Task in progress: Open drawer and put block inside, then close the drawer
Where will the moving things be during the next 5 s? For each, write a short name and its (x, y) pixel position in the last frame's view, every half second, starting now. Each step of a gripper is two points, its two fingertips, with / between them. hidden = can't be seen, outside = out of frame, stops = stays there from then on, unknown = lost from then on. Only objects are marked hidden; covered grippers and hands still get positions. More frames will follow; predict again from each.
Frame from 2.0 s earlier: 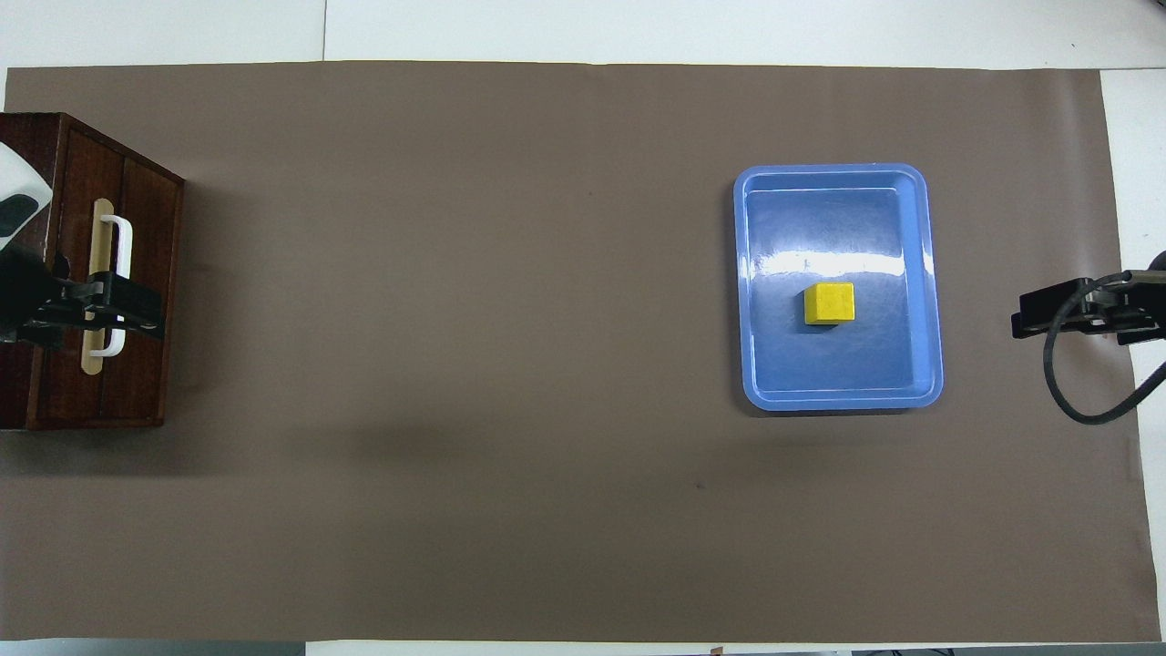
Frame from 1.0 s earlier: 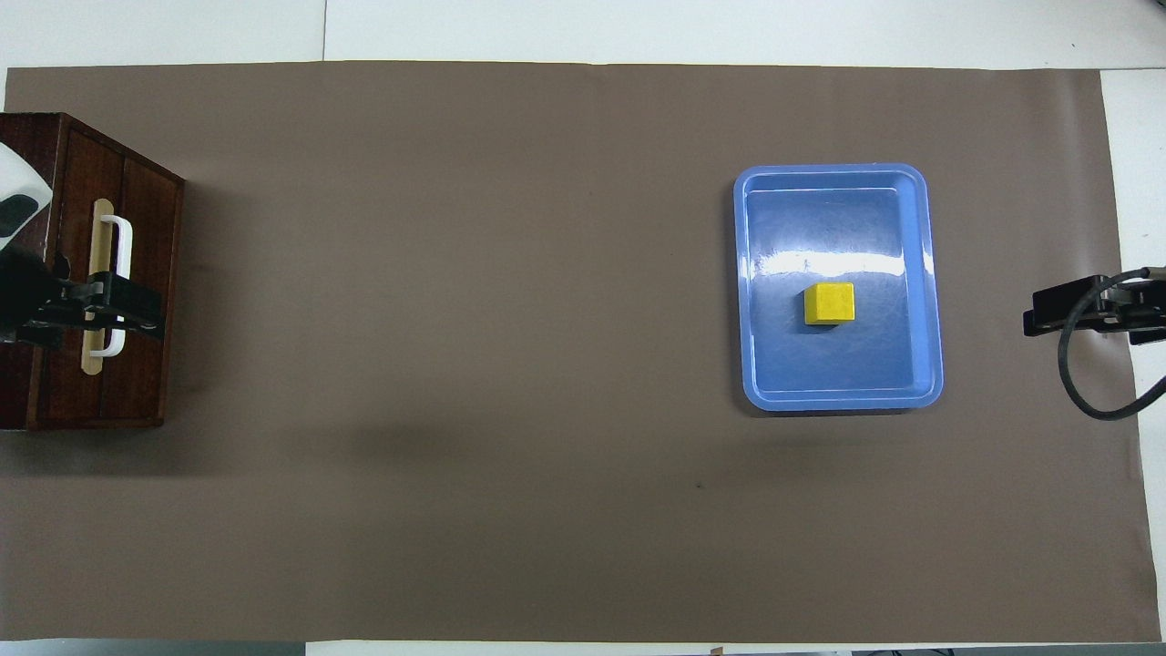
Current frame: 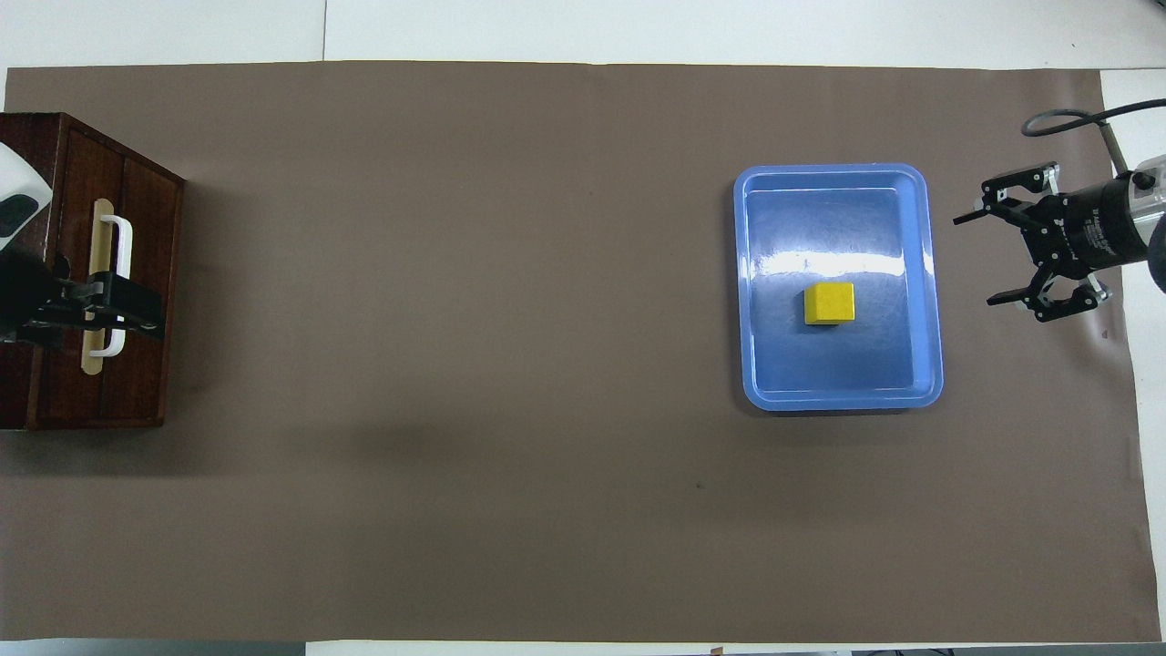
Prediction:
yellow block: (829, 302) (829, 302) (829, 302) (829, 302) (829, 302) (829, 302) (829, 302) (829, 303) (829, 302) (834, 273) (733, 259)
robot's left gripper: (155, 327)/(56, 337) (155, 327)/(56, 337) (155, 327)/(56, 337) (155, 327)/(56, 337) (155, 327)/(56, 337) (155, 327)/(56, 337) (154, 327)/(56, 337) (128, 294)/(25, 304) (207, 282)/(118, 260) (182, 284)/(96, 261) (195, 290)/(112, 268)
robot's right gripper: (991, 295)/(959, 222) (918, 282)/(904, 212) (893, 307)/(879, 241) (880, 322)/(873, 257) (866, 333)/(864, 269) (844, 333)/(846, 271) (839, 338)/(841, 277) (834, 331)/(836, 282) (831, 325)/(833, 288) (836, 295)/(837, 257) (730, 284)/(730, 243)

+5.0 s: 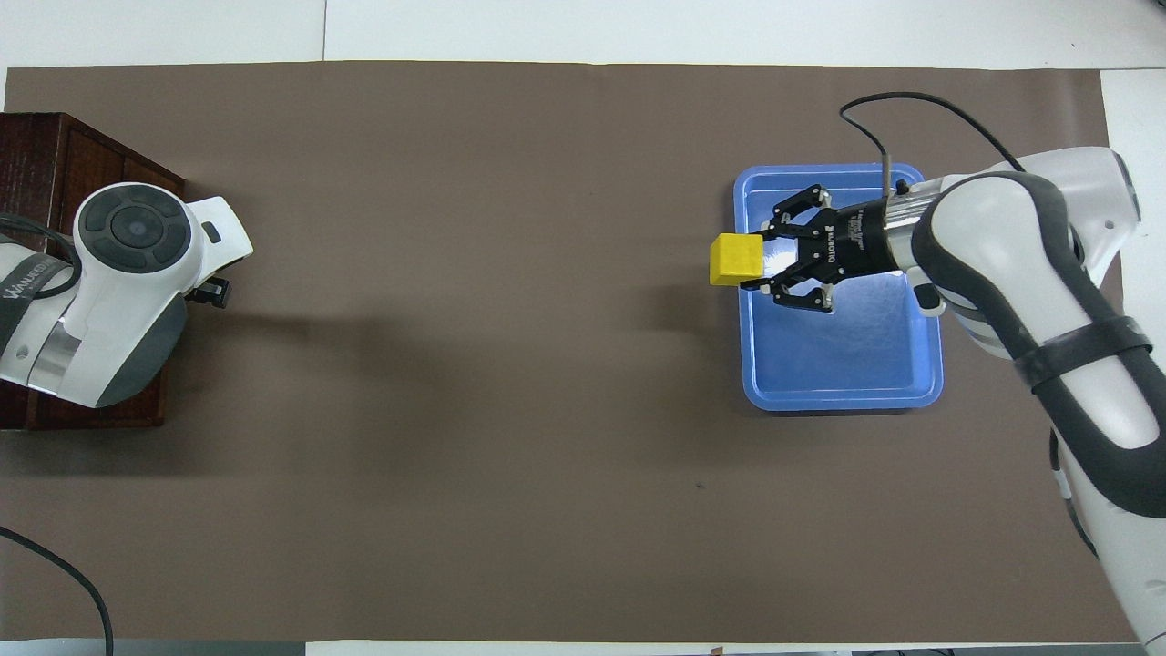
yellow block: (736, 259) (657, 263) (579, 267) (561, 267) (548, 272) stops
wooden drawer with white handle: (29, 277) (49, 276) (69, 275) (104, 275) (105, 275) (102, 275) (102, 275) (103, 275) (130, 275) (147, 275) (149, 275)
robot's left gripper: (195, 290)/(112, 268) (206, 283)/(122, 266) (238, 276)/(156, 266) (286, 278)/(206, 270) (354, 290)/(279, 288) (328, 266)/(247, 266) (259, 264)/(177, 253) (273, 267)/(194, 254) (309, 264)/(232, 258) (330, 264)/(254, 261) (315, 246)/(231, 253)
robot's right gripper: (736, 283)/(735, 243) (649, 289)/(650, 247) (578, 295)/(582, 251) (570, 294)/(575, 251) (554, 300)/(559, 257) stops

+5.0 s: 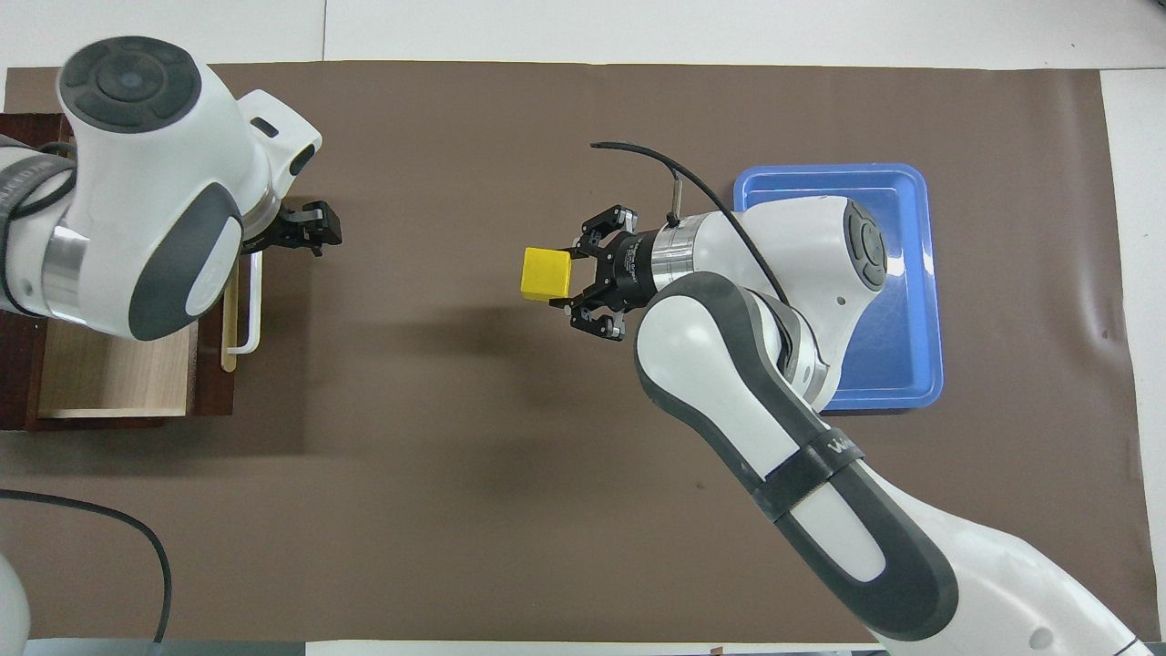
yellow block: (545, 273) (550, 272) (550, 272) (550, 272) (549, 274) (519, 265) (482, 253) (331, 225) (195, 258) (141, 278) (155, 288)
robot's left gripper: (312, 244)/(227, 254) (356, 216)/(312, 286) (492, 206)/(481, 286) (549, 246)/(535, 318) (544, 251)/(535, 310) (540, 255)/(534, 298) (513, 244)/(509, 288) (264, 181)/(264, 230) (89, 228)/(87, 275) (154, 268)/(154, 310) (137, 240)/(139, 311)
robot's right gripper: (555, 300)/(560, 257) (557, 298)/(563, 255) (558, 298)/(563, 255) (559, 298)/(565, 256) (559, 299)/(564, 256) (556, 302)/(561, 260) (571, 293)/(579, 238) (605, 277)/(615, 220) (614, 282)/(621, 223) (717, 297)/(703, 229) (931, 313)/(873, 253)

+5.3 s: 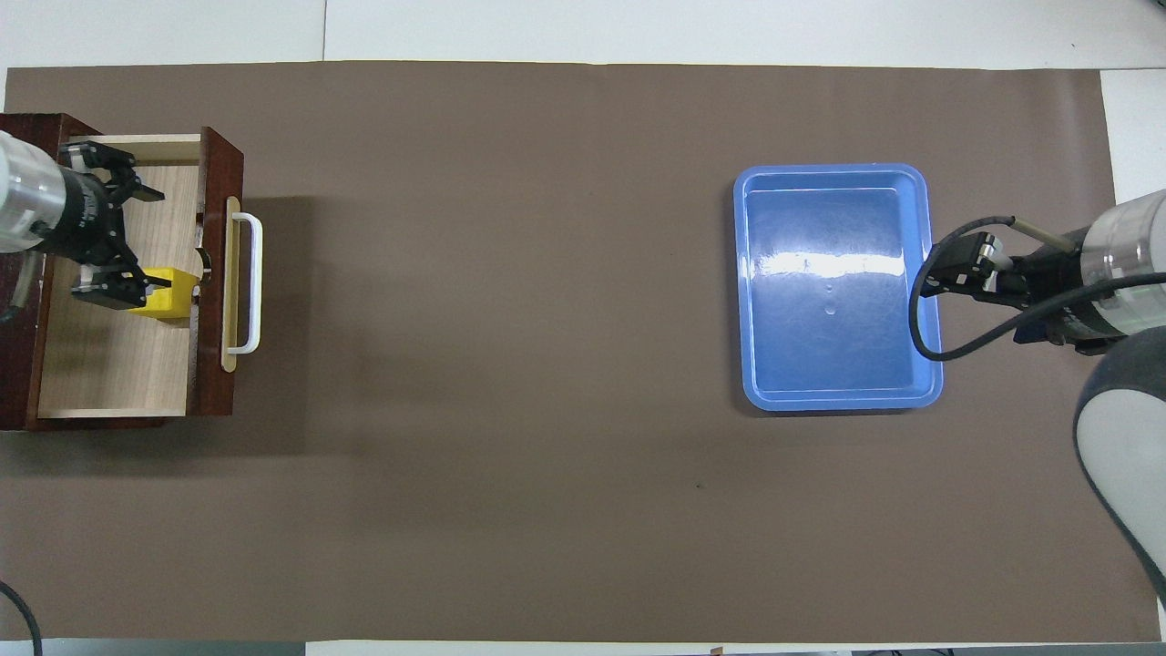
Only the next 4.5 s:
yellow block: (164, 293) (157, 293) (122, 293) hidden hidden hidden hidden hidden hidden hidden
wooden drawer with white handle: (149, 275) (146, 275) (121, 275) (60, 277) (34, 277) stops
robot's left gripper: (158, 197)/(165, 278) (255, 237)/(250, 310) (208, 236)/(201, 309) (121, 238)/(118, 312) (85, 243)/(82, 317) (72, 240)/(59, 316) (80, 253)/(21, 329) (114, 299)/(20, 334) (158, 310)/(63, 325) (133, 297)/(34, 311)
robot's right gripper: (1019, 330)/(930, 289) (1061, 327)/(963, 318) (1058, 326)/(960, 321) (1054, 325)/(956, 325) (1063, 324)/(965, 331) stops

